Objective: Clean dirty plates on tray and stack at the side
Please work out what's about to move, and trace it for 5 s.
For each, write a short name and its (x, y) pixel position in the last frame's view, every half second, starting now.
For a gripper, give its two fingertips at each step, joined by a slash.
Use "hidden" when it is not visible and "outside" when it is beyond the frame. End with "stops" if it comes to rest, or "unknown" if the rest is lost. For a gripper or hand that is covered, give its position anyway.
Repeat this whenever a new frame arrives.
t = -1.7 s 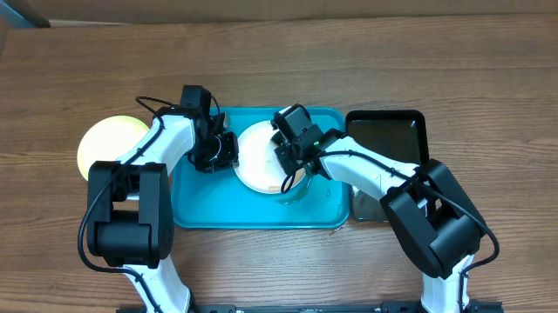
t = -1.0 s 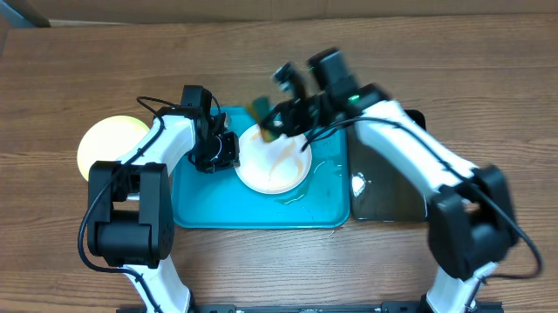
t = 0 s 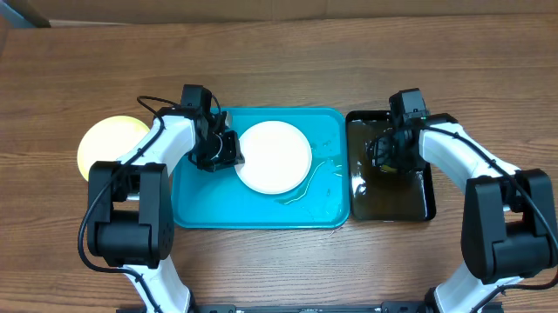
white plate: (273, 157) (281, 158) (297, 142) (326, 118) (348, 117) (367, 116) (390, 114) (375, 108) (308, 109) (241, 110) (106, 133)
robot's left gripper: (235, 164)/(242, 161) (240, 159)/(240, 159) (258, 139)/(258, 139) (282, 108)/(283, 109) (300, 107)/(300, 107) (330, 107)/(330, 107) (358, 114)/(358, 114) (362, 101)/(362, 101) (319, 113)/(319, 113) (197, 123)/(198, 123) (81, 165)/(81, 165)
robot's right gripper: (378, 158)/(402, 161) (392, 120)/(434, 130) (404, 121)/(447, 132) (404, 121)/(447, 132) (403, 118)/(445, 130) (462, 108)/(497, 132) (503, 117)/(535, 148) stops

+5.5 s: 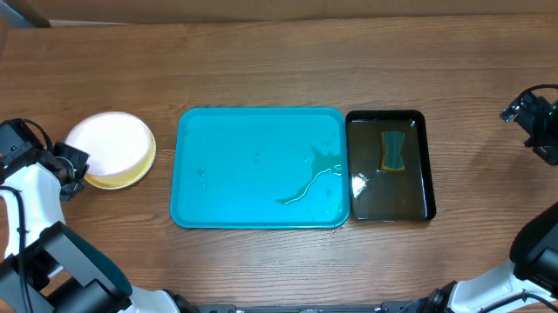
robot's left gripper: (76, 171)/(78, 168) (103, 161)/(126, 130) (132, 149)/(158, 122) stops
robot's right gripper: (502, 117)/(534, 148) (502, 117)/(534, 148) (502, 117)/(534, 148) (502, 117)/(534, 148) (502, 117)/(534, 148) (497, 115)/(530, 145) (418, 84)/(467, 94) (473, 181)/(535, 165) (537, 248)/outside (439, 179)/(495, 161) (405, 174)/(450, 165)

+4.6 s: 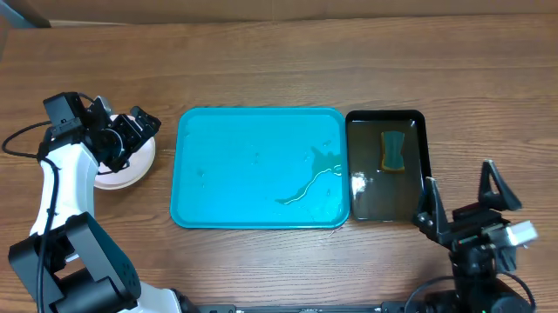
robot's left gripper: (132, 149)/(158, 122) (132, 149)/(158, 122) (132, 149)/(158, 122) (132, 149)/(158, 122) (132, 149)/(158, 122) (131, 147)/(159, 122) (118, 114)/(164, 98) (140, 176)/(187, 168) (110, 175)/(169, 180) (134, 175)/(182, 172) (150, 185)/(197, 183)
robot's right gripper: (430, 177)/(484, 161) (400, 177)/(444, 168) (390, 184)/(436, 172) (398, 181)/(445, 171) stops

